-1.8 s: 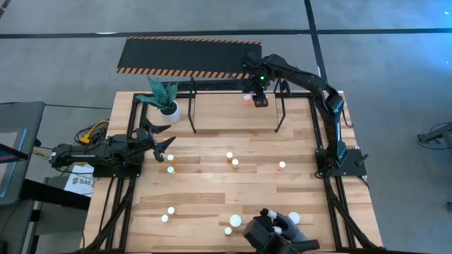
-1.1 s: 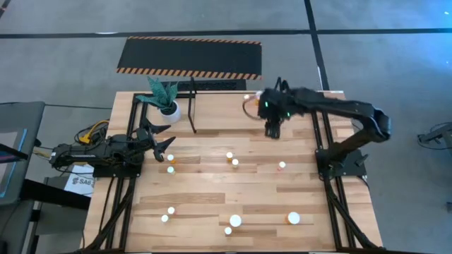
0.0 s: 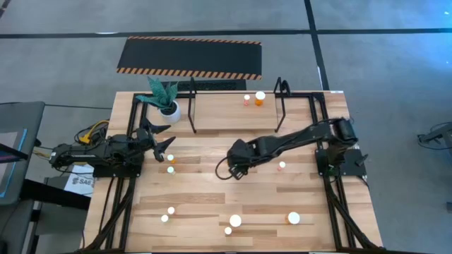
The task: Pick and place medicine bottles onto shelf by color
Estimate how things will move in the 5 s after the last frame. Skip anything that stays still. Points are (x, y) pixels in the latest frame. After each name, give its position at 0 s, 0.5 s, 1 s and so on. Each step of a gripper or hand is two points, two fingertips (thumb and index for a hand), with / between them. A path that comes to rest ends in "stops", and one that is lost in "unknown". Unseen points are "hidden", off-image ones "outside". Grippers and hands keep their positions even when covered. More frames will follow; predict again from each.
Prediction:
robot's right gripper: (239, 163)/(244, 159) (233, 164)/(242, 156) (231, 165)/(239, 157) (230, 165)/(238, 157) (229, 169)/(237, 161) (230, 169)/(238, 161) (231, 168)/(235, 164) (234, 170)/(238, 166) (239, 162)/(243, 158) (244, 138)/(247, 135) (241, 127)/(242, 123)

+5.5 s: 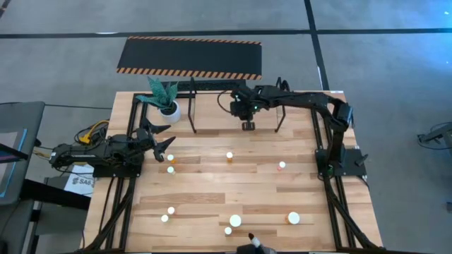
gloved hand: (257, 253)/(250, 235) (249, 245)/(242, 223) (241, 236)/(235, 214) (242, 229)/(237, 209) (242, 229)/(237, 208) (242, 228)/(237, 208) (244, 226)/(238, 206) stops
robot's right gripper: (238, 117)/(237, 112) (234, 111)/(233, 107) (233, 109)/(232, 105) (234, 106)/(233, 102) stops

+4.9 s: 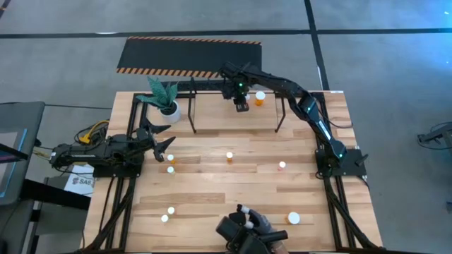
gloved hand: (245, 224)/(239, 207) (245, 224)/(238, 208) (247, 224)/(240, 208) (251, 227)/(245, 210) (264, 230)/(255, 218) (267, 250)/(256, 238) outside outside outside outside outside
robot's right gripper: (235, 105)/(234, 100) (236, 106)/(234, 99) (237, 106)/(236, 97) (240, 104)/(239, 95) (245, 100)/(244, 90) (246, 109)/(245, 99) (245, 114)/(244, 103) (243, 138)/(245, 127) (230, 158)/(234, 148) (229, 155)/(236, 148) (225, 157)/(232, 149)

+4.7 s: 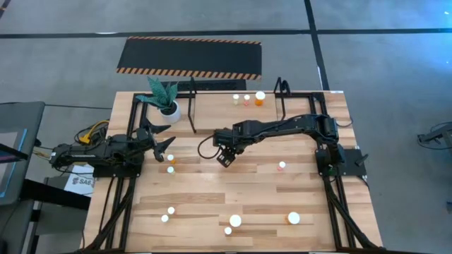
gloved hand: outside outside outside outside outside outside outside outside (225, 253)/(219, 244) (234, 251)/(220, 236) (235, 252)/(225, 237)
robot's right gripper: (226, 156)/(233, 148) (225, 158)/(232, 150) (223, 162)/(230, 154) (225, 163)/(231, 156) (225, 162)/(228, 158) (226, 155)/(228, 152) (225, 137)/(226, 133) (228, 131)/(228, 127) (227, 125)/(224, 121) (228, 120)/(225, 116) (229, 124)/(226, 120)

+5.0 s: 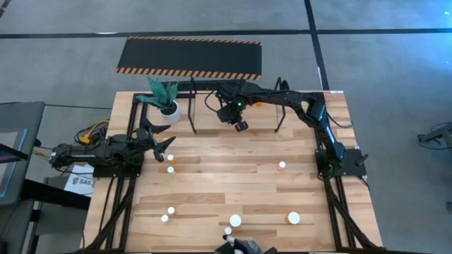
gloved hand: (235, 252)/(225, 237) (239, 250)/(229, 234) (238, 249)/(229, 232) (240, 247)/(231, 228) (249, 245)/(240, 228) (268, 249)/(259, 237) (280, 253)/(275, 246) outside outside outside outside
robot's right gripper: (229, 124)/(226, 120) (230, 122)/(228, 118) (230, 121)/(228, 117) (228, 121)/(225, 114) (234, 115)/(232, 107) (246, 115)/(244, 107) (259, 119)/(257, 109) (269, 122)/(271, 112) (280, 126)/(283, 116) (283, 128)/(286, 118) (282, 129)/(285, 120)

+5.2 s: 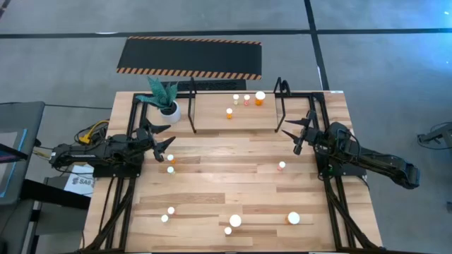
robot's left gripper: (171, 126)/(175, 136) (171, 126)/(175, 136) (160, 115)/(164, 124) (165, 114)/(170, 121) (185, 104)/(194, 109) (210, 104)/(221, 105) (219, 111)/(230, 112) (223, 109)/(236, 110) (222, 109)/(238, 109) (224, 110)/(235, 110) (225, 111)/(234, 111)

